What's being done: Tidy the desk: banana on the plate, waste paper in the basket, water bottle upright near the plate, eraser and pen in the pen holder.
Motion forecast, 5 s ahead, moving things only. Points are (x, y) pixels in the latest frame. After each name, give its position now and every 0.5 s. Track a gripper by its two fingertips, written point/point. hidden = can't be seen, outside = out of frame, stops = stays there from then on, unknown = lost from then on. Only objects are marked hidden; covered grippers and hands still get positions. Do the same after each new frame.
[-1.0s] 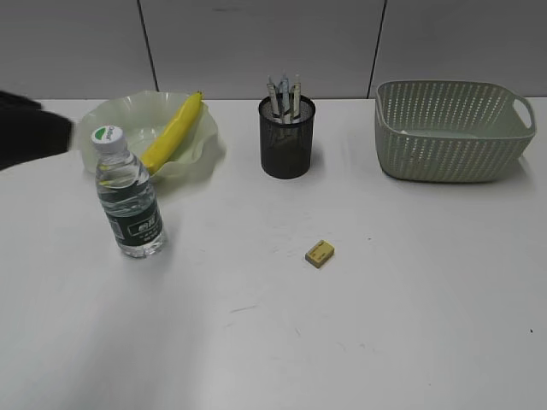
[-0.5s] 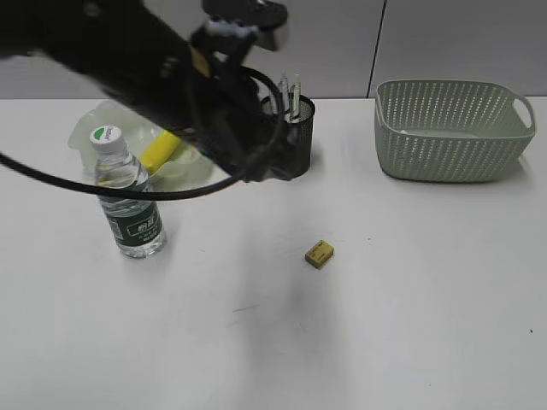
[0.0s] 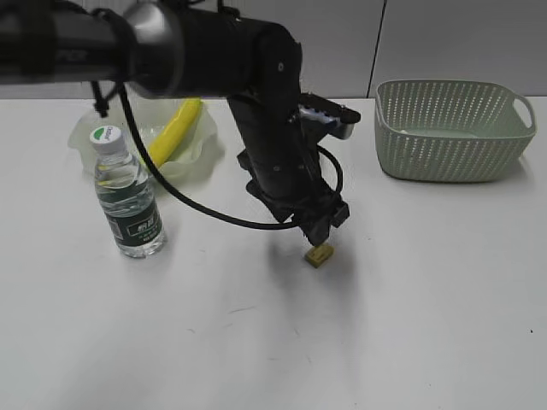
small yellow eraser: (320, 254) (320, 254) hidden hidden hidden hidden (286, 116) stops
robot's left gripper: (287, 218)/(317, 238) (304, 240)/(333, 261) (308, 244)/(318, 252) (303, 97)/(314, 105) (273, 80)/(284, 86) (276, 90)/(289, 99) (268, 58)/(290, 71) outside outside stops

